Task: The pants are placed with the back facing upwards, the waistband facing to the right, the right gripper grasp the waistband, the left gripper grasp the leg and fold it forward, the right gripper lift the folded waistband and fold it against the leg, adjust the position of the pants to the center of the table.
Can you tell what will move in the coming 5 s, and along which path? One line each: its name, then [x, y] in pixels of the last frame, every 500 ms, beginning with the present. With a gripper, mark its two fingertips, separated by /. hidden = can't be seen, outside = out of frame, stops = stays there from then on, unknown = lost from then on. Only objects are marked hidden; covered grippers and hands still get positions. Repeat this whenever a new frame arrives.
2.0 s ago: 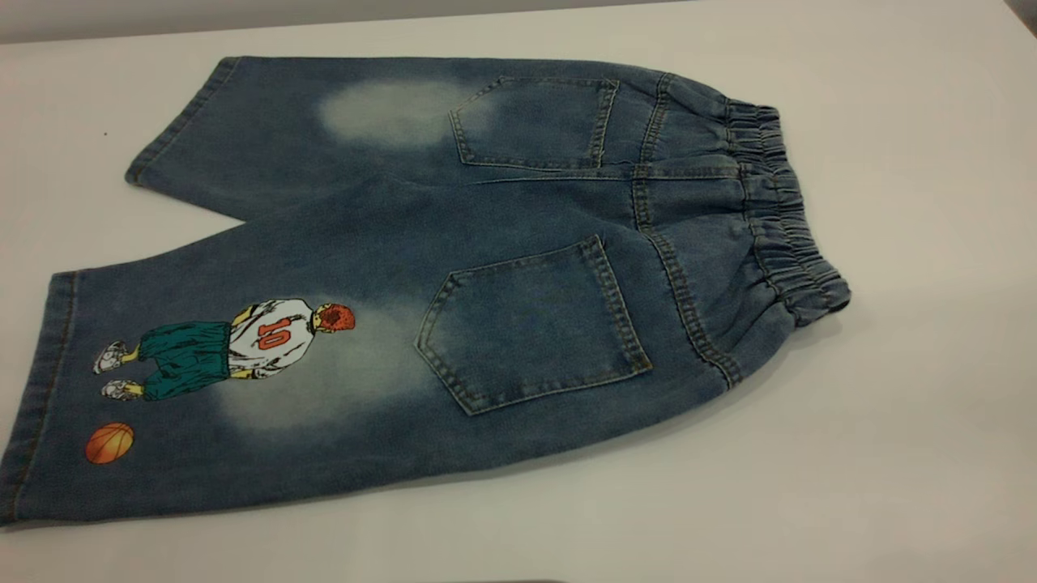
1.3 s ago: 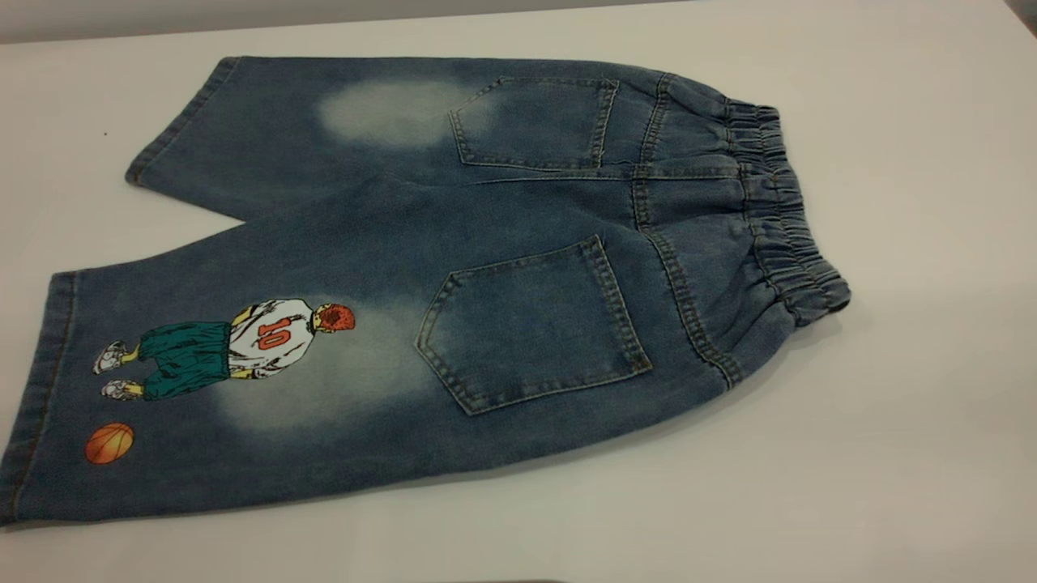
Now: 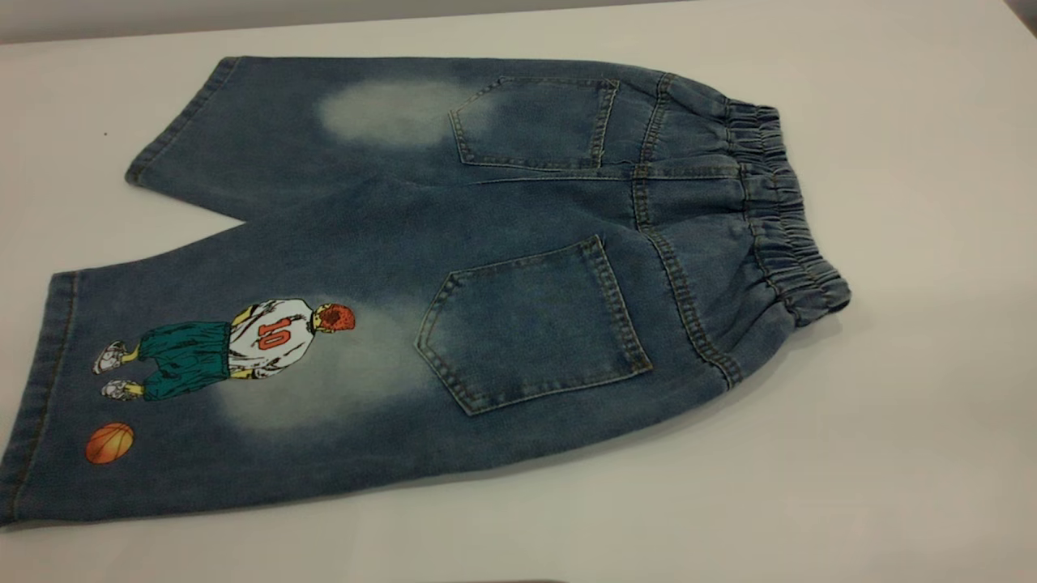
robot's left gripper: outside outside outside [82, 125]/[147, 135] [127, 173]/[189, 186] stops
robot's right gripper: outside outside outside [789, 257]/[852, 306] [777, 281]/[826, 337] [764, 287]/[811, 339] [776, 297]/[828, 342] [764, 278]/[814, 320] [754, 288]/[794, 327] [728, 242]/[756, 280] [735, 255]/[765, 291]

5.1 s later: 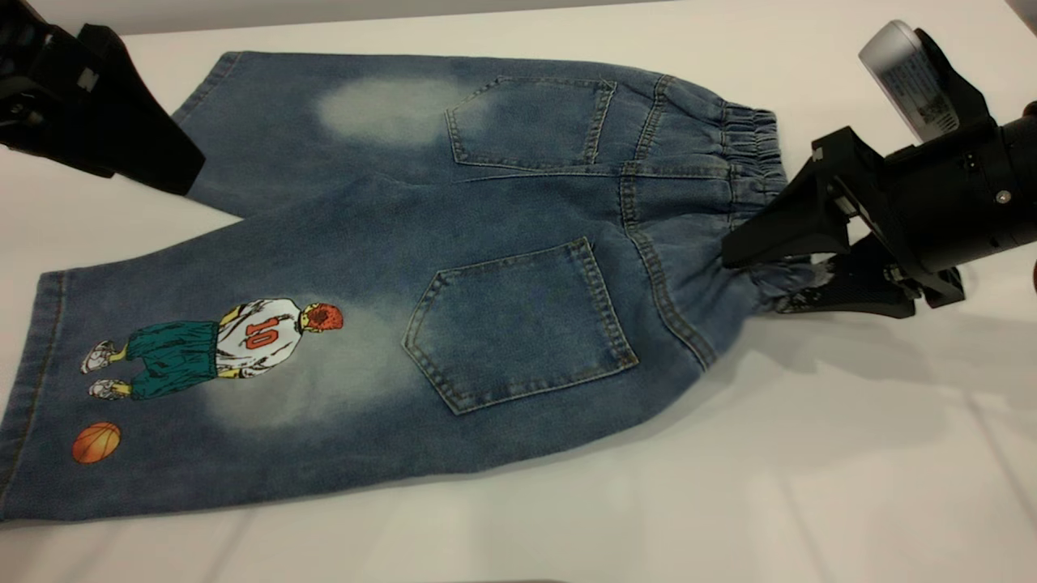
blue denim pants: [415, 274] [413, 274] [413, 274] [413, 274] [413, 274] [411, 274] [406, 272] [414, 259] [431, 241] [448, 222] [461, 189]
robot's left gripper: [126, 170]/[188, 182] [75, 217]/[138, 240] outside outside/[27, 554] [32, 497]/[58, 564] [59, 477]/[83, 543] [34, 486]/[50, 520] [48, 497]/[49, 499] [18, 410]/[19, 413] outside [146, 84]/[148, 87]
robot's right gripper: [735, 259]/[765, 295] [760, 282]/[765, 287] [761, 283]/[763, 286] [761, 283]/[763, 286] [759, 281]/[762, 284] [757, 279]/[760, 283] [754, 278]/[757, 281] [756, 280]/[760, 284] [797, 266]/[801, 270] [863, 205]/[867, 210] [824, 130]/[827, 137]

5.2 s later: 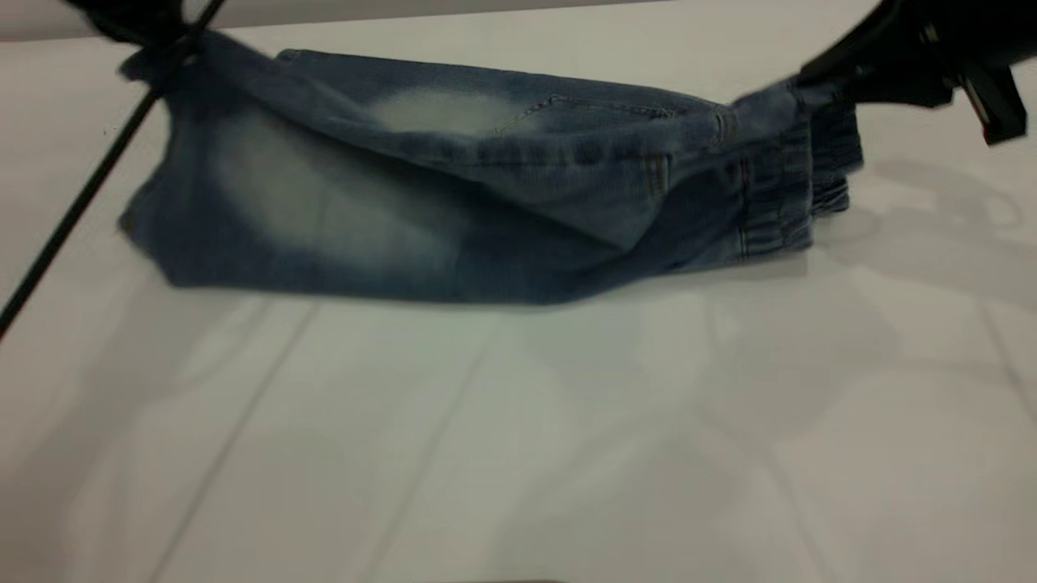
blue denim pants: [465, 178] [506, 140] [531, 131] [535, 133] [539, 134] [540, 134] [540, 134] [540, 133] [544, 131] [551, 128] [558, 118]
robot's left gripper: [199, 52]/[201, 54] [275, 18]/[277, 20] [291, 43]/[294, 45] [301, 42]/[312, 46] [287, 28]/[333, 35] outside/[337, 16] [317, 9]/[371, 28] [328, 21]/[382, 40] [327, 23]/[380, 43] [327, 29]/[381, 47] [420, 56]/[469, 77]
robot's right gripper: [811, 95]/[814, 101] [809, 58]/[811, 64] [837, 75]/[839, 82] [855, 80]/[860, 92] [827, 32]/[849, 93] [779, 37]/[808, 104] [791, 129]/[840, 197] [766, 130]/[802, 203] [792, 131]/[822, 199] [830, 150]/[845, 180] [839, 115]/[843, 121]

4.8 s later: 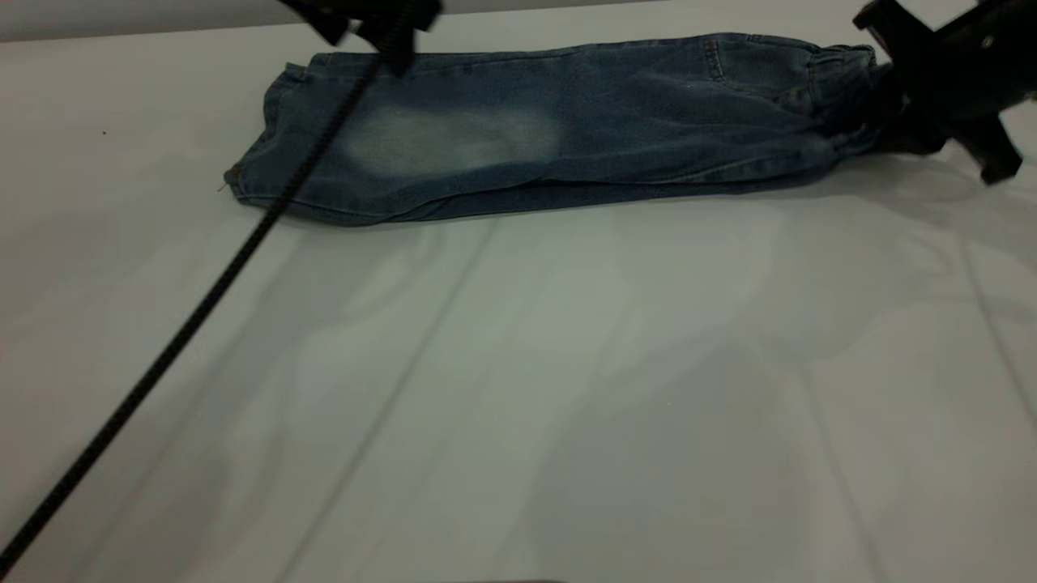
blue denim pants: [557, 125] [552, 122] [544, 136] [546, 142] [546, 147] [552, 160] [544, 171] [525, 175] [515, 178] [491, 186] [470, 192]
robot's left gripper: [369, 42]/[420, 65] [539, 114]/[585, 136] [616, 169]/[664, 191] [481, 93]/[527, 117] [530, 196]/[575, 222] [550, 188]/[596, 217] outside outside outside outside outside
robot's right gripper: [834, 156]/[838, 162] outside outside outside outside outside outside outside [465, 75]/[472, 76] [400, 81]/[455, 97] [268, 58]/[349, 77]

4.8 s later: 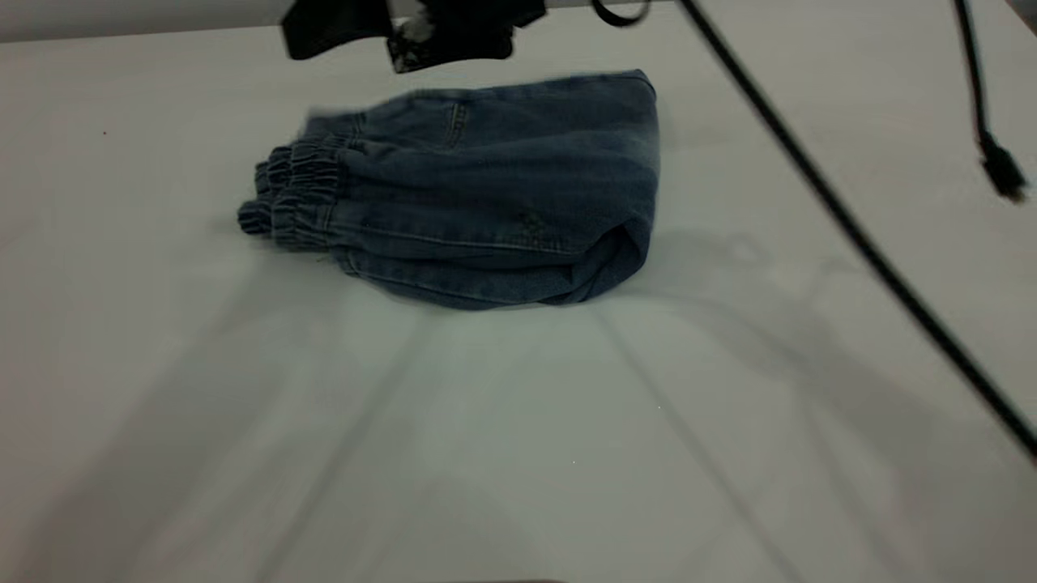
blue denim pants: [472, 193] [468, 191] [468, 191] [471, 200] [476, 214] [478, 219] stops
robot's right gripper: [293, 31]/[368, 55] [347, 94]/[431, 111] [333, 116]/[401, 150] [358, 228]/[422, 256] [366, 262]/[433, 285] [401, 210]/[474, 220] outside outside outside outside outside

